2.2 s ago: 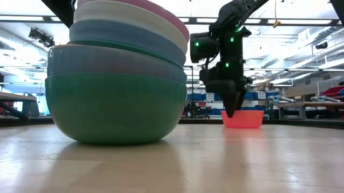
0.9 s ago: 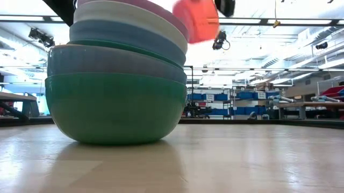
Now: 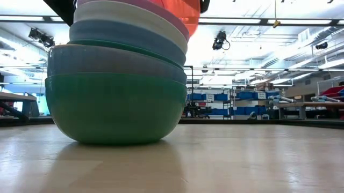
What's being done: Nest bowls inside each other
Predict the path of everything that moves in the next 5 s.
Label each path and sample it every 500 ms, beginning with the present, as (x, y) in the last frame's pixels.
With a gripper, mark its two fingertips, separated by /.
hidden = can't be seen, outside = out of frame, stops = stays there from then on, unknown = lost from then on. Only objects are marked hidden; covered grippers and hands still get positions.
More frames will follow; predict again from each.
robot's left gripper: (82, 33)/(81, 35) (82, 33)/(81, 35) (83, 33)/(81, 36) (92, 65)/(83, 69) (99, 92)/(87, 96) (110, 92)/(99, 96) (104, 104)/(93, 107) (115, 104)/(104, 108) (116, 120)/(105, 124) (109, 128)/(109, 128) (118, 100)/(118, 100)

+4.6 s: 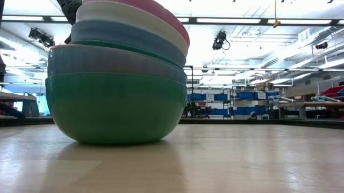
small bright pink bowl: hidden hidden hidden (137, 4) (145, 1) (141, 3) (142, 6) (142, 7) (144, 12) (143, 19) (143, 19)
robot's left gripper: (109, 127)/(109, 128) (121, 87)/(121, 87) (128, 24)/(128, 24) (121, 5)/(121, 5) outside outside outside outside outside outside outside

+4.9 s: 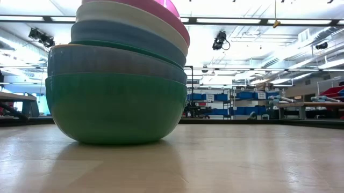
robot's left gripper: outside outside outside (127, 20)/(117, 8) outside outside outside outside outside outside outside
robot's right gripper: outside outside outside outside outside (242, 0)/(244, 3) (257, 12)/(258, 13) outside outside outside outside

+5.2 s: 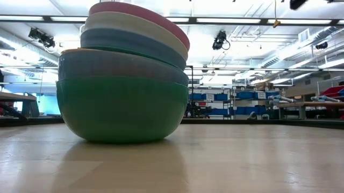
robot's left gripper: outside outside outside (39, 4)/outside (54, 28)/(41, 24) (71, 32)/(62, 31) (88, 45)/(83, 44) (91, 48)/(87, 47) (92, 44)/(88, 42) (92, 41)/(88, 39) (91, 49)/(88, 46)
robot's right gripper: outside outside (292, 7)/(284, 14) (287, 15)/(280, 21) (287, 29)/(280, 34) (280, 37)/(274, 41) (268, 45)/(265, 49) (266, 51)/(263, 54) stops

